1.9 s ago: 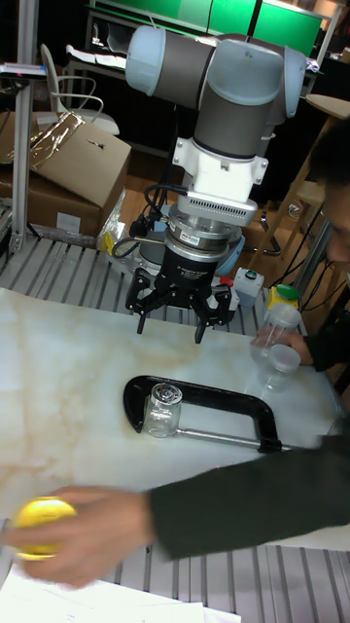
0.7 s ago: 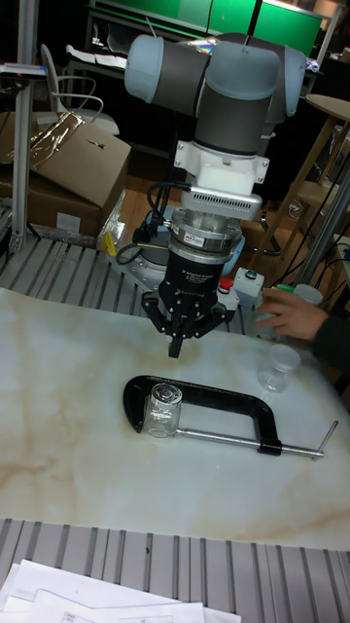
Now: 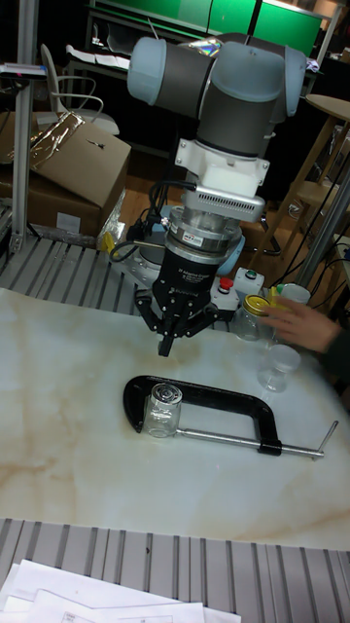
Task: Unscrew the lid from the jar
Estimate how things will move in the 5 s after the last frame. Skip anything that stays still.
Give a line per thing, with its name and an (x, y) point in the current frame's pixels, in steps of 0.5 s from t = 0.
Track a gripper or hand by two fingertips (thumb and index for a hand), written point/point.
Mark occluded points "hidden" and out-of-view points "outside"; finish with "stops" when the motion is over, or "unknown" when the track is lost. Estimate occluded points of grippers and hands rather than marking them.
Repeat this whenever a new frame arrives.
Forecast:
black two-finger gripper: (161, 355)/(166, 356) (160, 357)/(165, 358) (159, 359)/(164, 360) (164, 356)/(169, 357) (169, 353)/(174, 353) (172, 355)/(180, 354) (166, 376)/(186, 373) (160, 398)/(193, 393) (157, 399)/(190, 395) (153, 400)/(186, 397) (153, 401)/(186, 398)
hand on the left: (277, 299)/(262, 309) (302, 383)/(289, 389) (323, 450)/(310, 453) outside outside outside outside outside outside outside outside
hand on the right: outside outside (306, 434)/(275, 414) (312, 421)/(291, 410) (318, 407)/(307, 406) (322, 397)/(319, 403) (322, 395)/(318, 402) (323, 393)/(317, 401) (321, 395)/(316, 402) (320, 396)/(316, 403) (308, 405)/(297, 406)

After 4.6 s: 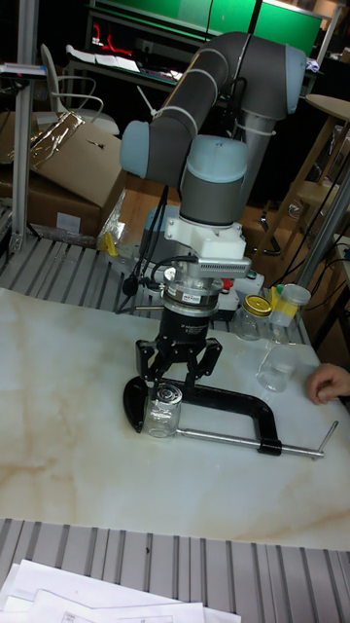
black two-finger gripper: (153, 400)/(186, 397) (153, 401)/(186, 398) (152, 402)/(185, 399) (152, 402)/(184, 400) (152, 403)/(183, 399) (153, 403)/(183, 399) (154, 404)/(182, 397) (156, 406)/(180, 394) (159, 406)/(178, 392) (162, 406)/(175, 389) (165, 406)/(172, 385)
hand on the left: outside outside outside (279, 436)/(257, 436) (256, 432)/(231, 437) (232, 428)/(205, 437) (227, 428)/(200, 437) (226, 430)/(200, 437) (226, 429)/(200, 436) (227, 427)/(201, 434) (227, 426)/(201, 432)
hand on the right: (320, 396)/(316, 403) (304, 407)/(293, 406) (289, 417)/(270, 410) (277, 426)/(252, 413) stops

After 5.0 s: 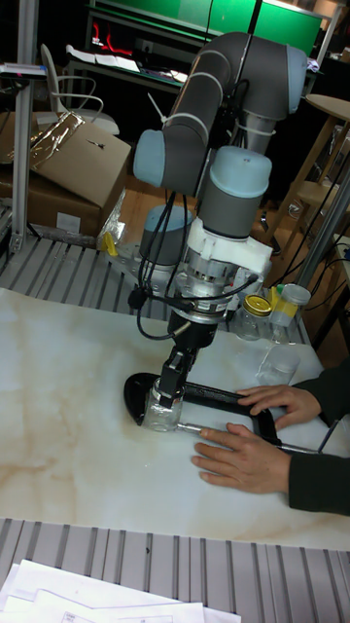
silver metal lid: (168, 390) (167, 395) (167, 400) (182, 406) (202, 412) (217, 417) (217, 417) (216, 417) (194, 410) (168, 402) (162, 402)
small glass jar: (164, 409) (164, 414) (163, 418) (179, 425) (198, 431) (214, 437) (212, 436) (211, 435) (190, 429) (164, 420) (158, 420)
black C-clamp: (218, 412) (218, 414) (219, 416) (233, 420) (251, 424) (264, 428) (263, 427) (262, 426) (242, 421) (217, 415) (211, 415)
black two-finger gripper: (165, 406)/(172, 385) (169, 408)/(176, 387) (172, 409)/(180, 389) (168, 405)/(185, 391) (163, 400)/(190, 392) (157, 396)/(194, 393) (155, 392)/(188, 392) (152, 388)/(183, 391) (152, 391)/(190, 393) (154, 395)/(200, 395) (148, 399)/(195, 398)
hand on the left: (227, 426)/(201, 432) (228, 429)/(202, 436) (228, 431)/(203, 439) (224, 425)/(200, 432) (219, 416)/(196, 422) (221, 412)/(198, 418) (252, 426)/(228, 436) (284, 441)/(258, 455) (283, 439)/(259, 450) (274, 433)/(253, 439) (271, 432)/(252, 438)
hand on the right: (276, 426)/(252, 413) (277, 428)/(253, 414) (278, 429)/(254, 415) (263, 431)/(234, 417) (245, 434)/(208, 419) (230, 436)/(187, 421) (230, 440)/(184, 421) (231, 444)/(182, 421) (247, 434)/(208, 416) (268, 420)/(242, 410) (270, 418)/(247, 410)

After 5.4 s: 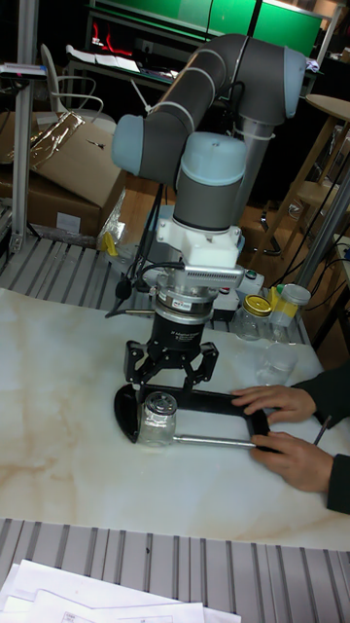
black two-finger gripper: (138, 402)/(185, 402) (138, 404)/(184, 405) (138, 406)/(183, 407) (139, 407)/(182, 408) (140, 408)/(182, 408) (140, 409)/(181, 409) (141, 409)/(180, 410) (141, 410)/(180, 410) (142, 411)/(178, 410) (144, 412)/(177, 410) (145, 413)/(176, 409)
hand on the left: (269, 434)/(252, 439) (246, 428)/(221, 442) (223, 422)/(191, 446) (205, 422)/(169, 440) (187, 422)/(148, 435) (177, 422)/(135, 432) stops
hand on the right: (268, 419)/(246, 412) (254, 417)/(240, 414) (240, 414)/(234, 416) (238, 413)/(226, 410) (236, 412)/(219, 404) (235, 412)/(215, 401) stops

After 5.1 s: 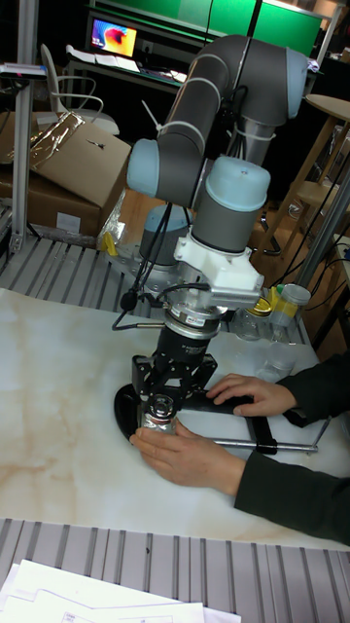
silver metal lid: (161, 407) (161, 407) (161, 407) (161, 408) (161, 408) (161, 408) (162, 408) (167, 404) (171, 400) (164, 399) (150, 399)
black two-finger gripper: (145, 413)/(176, 409) (154, 412)/(172, 402) (158, 411)/(172, 397) (154, 409)/(175, 393) (151, 408)/(178, 389) (147, 417)/(182, 401) (143, 424)/(185, 410) (149, 417)/(185, 406) (156, 410)/(184, 401) (149, 409)/(176, 400) (135, 410)/(163, 400)
hand on the left: (177, 422)/(136, 432) (177, 422)/(136, 432) (177, 422)/(136, 432) (177, 422)/(135, 433) (177, 422)/(135, 433) (177, 422)/(135, 434) (177, 422)/(135, 435) (177, 422)/(135, 435) (177, 421)/(135, 435) (198, 425)/(161, 440) (234, 432)/(205, 448)

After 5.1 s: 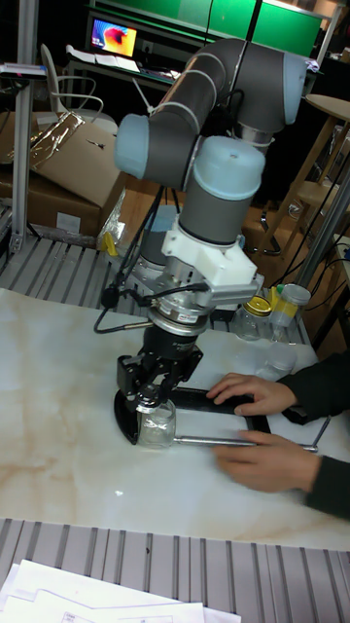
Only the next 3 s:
silver metal lid: (148, 399) (142, 403) (130, 412) (106, 430) (104, 434) (102, 438) (101, 441)
black two-finger gripper: (132, 411)/(161, 400) (127, 415)/(155, 403) (117, 421)/(146, 407) (95, 429)/(131, 410) (107, 406)/(132, 393) (120, 383)/(134, 377) (130, 365)/(135, 364)
hand on the left: (241, 434)/(213, 450) (250, 433)/(226, 446) (260, 432)/(238, 443) (260, 432)/(238, 443) (261, 432)/(238, 442) stops
hand on the right: (236, 411)/(215, 402) (236, 410)/(219, 405) (237, 410)/(223, 409) (237, 410)/(223, 409) (245, 407)/(230, 404) (253, 405)/(237, 399) (259, 402)/(243, 395)

